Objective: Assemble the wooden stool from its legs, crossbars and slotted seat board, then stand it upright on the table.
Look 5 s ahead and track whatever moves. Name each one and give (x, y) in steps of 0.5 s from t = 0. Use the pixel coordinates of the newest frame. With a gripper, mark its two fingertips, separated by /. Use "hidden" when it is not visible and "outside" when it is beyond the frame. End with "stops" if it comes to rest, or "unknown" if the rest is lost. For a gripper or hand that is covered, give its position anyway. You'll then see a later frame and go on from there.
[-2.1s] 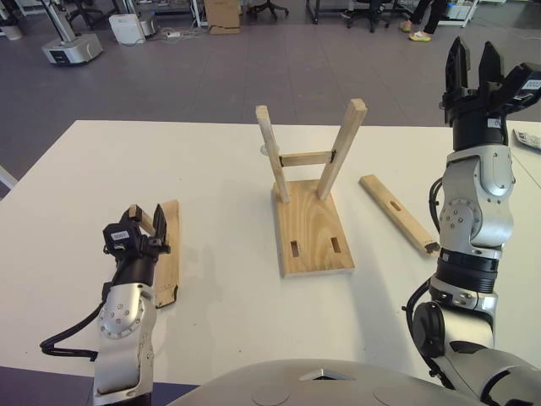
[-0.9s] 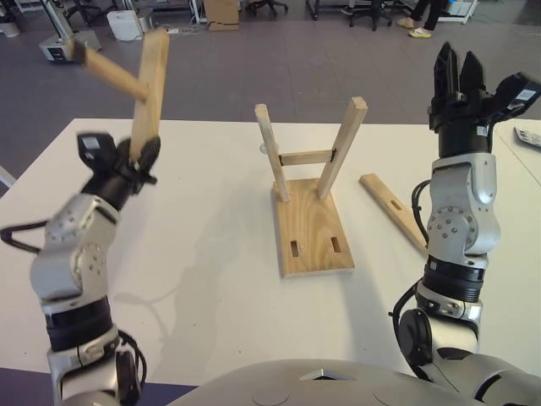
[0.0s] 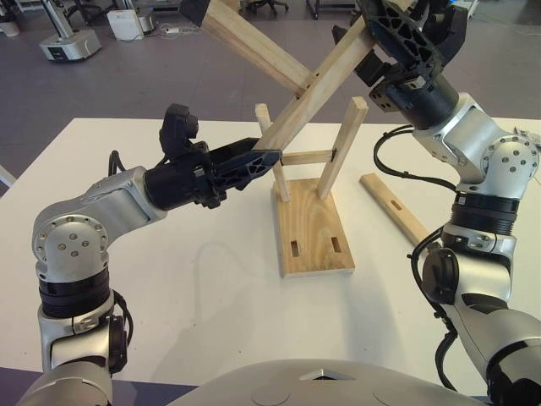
wooden stool seat with two legs and crossbar attached: (311, 200) (311, 200) (311, 200) (311, 200) (311, 200) (311, 200) (311, 200) (310, 199) (311, 186) stops
wooden leg with crossbar attached: (307, 63) (304, 58) (343, 74) (351, 175) (350, 200) (349, 204) (350, 206) (352, 210) (355, 193) stops
slotted wooden leg: (400, 214) (400, 214) (400, 214) (400, 214) (400, 214) (400, 214) (400, 214) (400, 214) (400, 214) (401, 213) (399, 147)
left gripper: (261, 140)/(282, 153) (261, 134)/(283, 144) (217, 197)/(231, 195) (204, 207)/(222, 204) (204, 202)/(220, 199) (207, 205)/(222, 202) (210, 210)/(224, 207) (210, 212)/(225, 210) (216, 222)/(231, 219) (225, 235)/(242, 232) (183, 168)/(200, 165)
right gripper: (333, 28)/(358, 0) (334, 25)/(350, 6) (378, 41)/(387, 22) (358, 143)/(362, 163) (354, 171)/(357, 191) (353, 175)/(356, 196) (354, 180)/(359, 202) (359, 192)/(362, 215) (367, 197)/(360, 219) (407, 212)/(395, 231) (410, 167)/(403, 179)

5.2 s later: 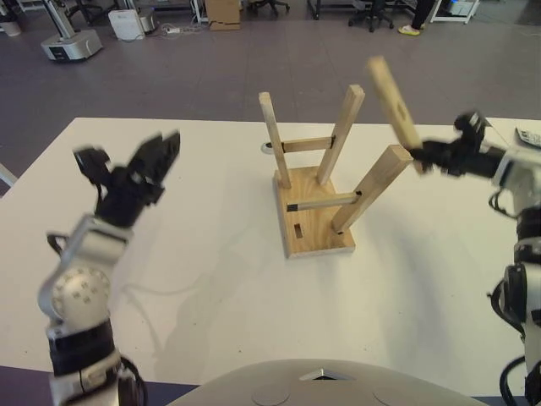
slotted wooden leg: (398, 113) (333, 55) (297, 89) (301, 91) (220, 137) (215, 190) (248, 199) (262, 198) (275, 196) (284, 198) (286, 201)
left gripper: (161, 134)/(178, 130) (233, 10)/(252, 6) (228, 0)/(254, 0) (249, 7)/(276, 2) (186, 85)/(206, 92) (205, 159)/(216, 176) (242, 169)/(249, 189) (259, 167)/(264, 188) (276, 165)/(280, 186) (288, 170)/(292, 192) (292, 174)/(297, 197)
right gripper: (407, 144)/(404, 152) (350, 76)/(340, 100) (341, 127)/(339, 158) (351, 134)/(349, 168) (385, 122)/(384, 132) (395, 182)/(388, 183) (375, 219)/(367, 222) (369, 219)/(361, 225) (364, 218)/(355, 227) (362, 220)/(353, 230) (363, 223)/(352, 233)

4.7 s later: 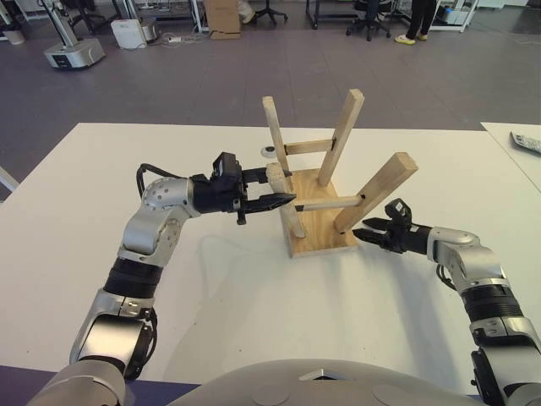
wooden stool seat with two legs and crossbar attached: (314, 186) (311, 186) (303, 188) (278, 209) (277, 209) (278, 208) (283, 210) (286, 212) (287, 210) (290, 205) (293, 199)
wooden leg with crossbar attached: (363, 195) (360, 194) (353, 195) (316, 235) (313, 234) (315, 231) (326, 234) (329, 236) (331, 230) (341, 217) (355, 202)
slotted wooden leg: (286, 200) (286, 201) (278, 201) (227, 228) (225, 227) (225, 226) (235, 231) (239, 235) (241, 233) (259, 228) (286, 224)
left gripper: (292, 173)/(297, 196) (292, 175)/(298, 197) (283, 176)/(290, 197) (249, 247)/(262, 270) (204, 193)/(218, 223) (165, 11)/(189, 26) (218, 63)/(254, 97) (227, 108)/(268, 140) (225, 120)/(264, 141) (208, 104)/(241, 118) (173, 82)/(198, 88)
right gripper: (363, 221)/(353, 231) (363, 224)/(352, 234) (358, 228)/(347, 243) (318, 261)/(313, 281) (346, 201)/(337, 214) (386, 42)/(378, 42) (335, 76)/(325, 88) (328, 134)/(321, 145) (341, 150)/(336, 156) (363, 129)/(353, 137) (395, 108)/(377, 121)

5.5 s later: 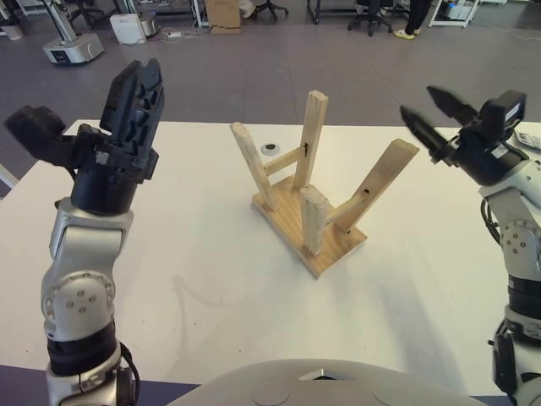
wooden stool seat with two legs and crossbar attached: (297, 193) (313, 178) (321, 170) (319, 169) (317, 170) (300, 196) (278, 222) (279, 226) (281, 227) (279, 227) (274, 218)
wooden leg with crossbar attached: (369, 188) (391, 171) (399, 161) (392, 163) (388, 165) (381, 175) (353, 184) (346, 183) (345, 183) (344, 183) (342, 178)
slotted wooden leg: (314, 220) (348, 202) (362, 191) (349, 190) (341, 190) (361, 219) (366, 243) (370, 241) (370, 239) (368, 239) (361, 225)
left gripper: (137, 60)/(156, 58) (145, 102)/(175, 110) (163, 130)/(195, 143) (175, 140)/(205, 153) (176, 142)/(206, 155) (159, 156)/(190, 168) (180, 171)/(208, 186) (178, 197)/(203, 204) (206, 242)/(218, 249) (216, 261)/(221, 264) (223, 255)/(227, 256)
right gripper: (427, 87)/(401, 106) (438, 88)/(410, 105) (441, 147)/(416, 160) (409, 190)/(392, 202) (378, 187)/(362, 197) (359, 195)/(349, 205) (333, 202)/(326, 217) (368, 210)/(362, 216) (370, 257)/(366, 260) (365, 265)/(360, 267) (360, 260)/(356, 262)

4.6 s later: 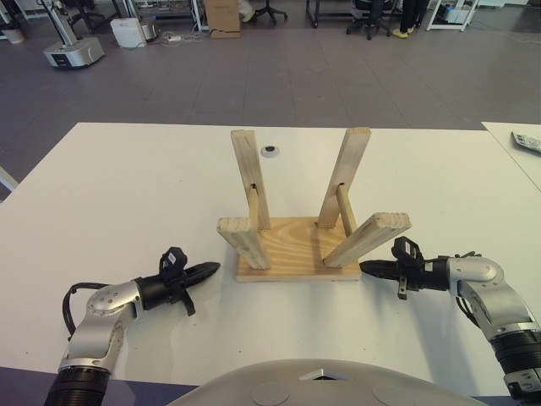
wooden stool seat with two legs and crossbar attached: (278, 227) (273, 215) (271, 181) (260, 199) (260, 199) (261, 193) (270, 166) (279, 138) (262, 66) (276, 121) (278, 119)
wooden leg with crossbar attached: (343, 183) (342, 176) (321, 174) (309, 181) (309, 181) (309, 181) hidden hidden (320, 112) (328, 156) (330, 155)
slotted wooden leg: (367, 239) (360, 221) (339, 148) (316, 159) (316, 159) (316, 159) hidden hidden hidden (316, 123) (319, 120)
left gripper: (216, 263)/(221, 265) (225, 252)/(228, 254) (224, 202)/(228, 204) (218, 213)/(224, 218) (194, 231)/(204, 248) (215, 211)/(225, 233) (217, 192)/(228, 204) (220, 173)/(230, 176) (200, 51)/(207, 44) (220, 90)/(224, 97) (142, 27)/(155, 26)
right gripper: (363, 264)/(359, 266) (359, 259)/(355, 261) (365, 215)/(362, 217) (358, 215)/(354, 220) (344, 220)/(338, 238) (337, 209)/(326, 231) (354, 171)/(345, 187) (372, 134)/(363, 143) (348, 56)/(341, 46) (347, 103)/(343, 96) (411, 41)/(414, 10)

